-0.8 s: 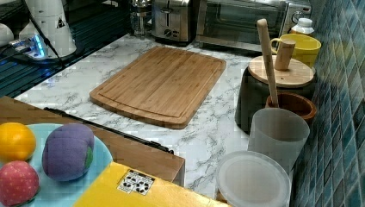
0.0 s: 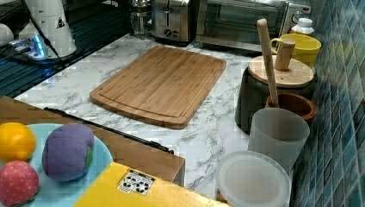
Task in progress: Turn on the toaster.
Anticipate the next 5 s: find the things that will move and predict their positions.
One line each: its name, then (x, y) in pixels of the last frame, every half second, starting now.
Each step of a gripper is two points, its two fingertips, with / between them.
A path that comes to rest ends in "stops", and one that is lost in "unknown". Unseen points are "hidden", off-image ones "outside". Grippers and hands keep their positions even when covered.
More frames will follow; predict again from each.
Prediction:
black toaster lever: (166, 10) (166, 10) (166, 10) (166, 10) (166, 10) (166, 10) (166, 13) (166, 15) (167, 18) (167, 21) (167, 23)
robot gripper: outside outside outside outside outside (163, 6)/(167, 7) (164, 9)/(168, 10) (164, 14)/(168, 14) (164, 17)/(168, 17) (164, 19)/(168, 20) (164, 21)/(168, 22)

